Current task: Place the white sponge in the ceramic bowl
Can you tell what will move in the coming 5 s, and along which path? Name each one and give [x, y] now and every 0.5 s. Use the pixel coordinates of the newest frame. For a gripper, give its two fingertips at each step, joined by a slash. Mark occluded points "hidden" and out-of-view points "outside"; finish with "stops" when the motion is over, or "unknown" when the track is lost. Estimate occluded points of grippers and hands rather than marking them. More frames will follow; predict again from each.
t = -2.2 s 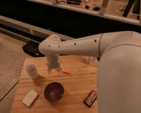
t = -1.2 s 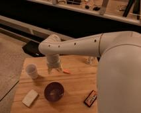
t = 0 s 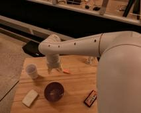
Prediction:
robot's right gripper: [50, 74]/[63, 72] [45, 78]/[59, 74] [36, 85]/[50, 79] [28, 91]/[42, 85] [24, 97]/[39, 90] [23, 104]/[37, 95] [22, 104]/[36, 95] [21, 103]/[35, 95] [23, 101]/[36, 93] [25, 101]/[36, 93] [30, 98]/[33, 96]

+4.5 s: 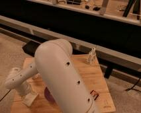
white sponge: [30, 98] [31, 98] [30, 98] [32, 96] [43, 89] [46, 88] stops
robot's right gripper: [25, 101]/[36, 93] [30, 98]/[33, 96] [31, 96]/[32, 95] [31, 95]/[32, 95] [31, 94]/[32, 93] [31, 93]/[33, 92] [31, 95]/[40, 89] [30, 96]/[45, 87] [30, 96]/[44, 86] [32, 95]/[45, 86] [34, 93]/[48, 84]

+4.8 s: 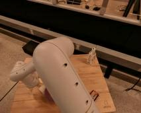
white sponge: [46, 88] [46, 88] [46, 88] [46, 88] [46, 88] [45, 88] [45, 87] [42, 86] [41, 85] [40, 84] [44, 84]
robot's right gripper: [33, 94]/[46, 85] [36, 92]/[49, 84] [37, 91]/[51, 84] [38, 91]/[52, 84] [40, 90]/[51, 85] [44, 88]/[47, 87] [45, 87]/[46, 87] [44, 86]/[44, 86] [41, 85]/[42, 84] [41, 84]/[42, 83] [43, 83]/[44, 83]

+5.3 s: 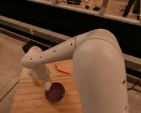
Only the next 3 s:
white sponge: [48, 84] [53, 88] [53, 91] [54, 93] [55, 92] [55, 93] [55, 94]
robot's right gripper: [47, 83]/[48, 83] [53, 86]/[54, 85] [54, 90]/[54, 90] [52, 94]/[57, 91] [49, 96]/[63, 87] [48, 95]/[62, 86] [47, 95]/[62, 86]

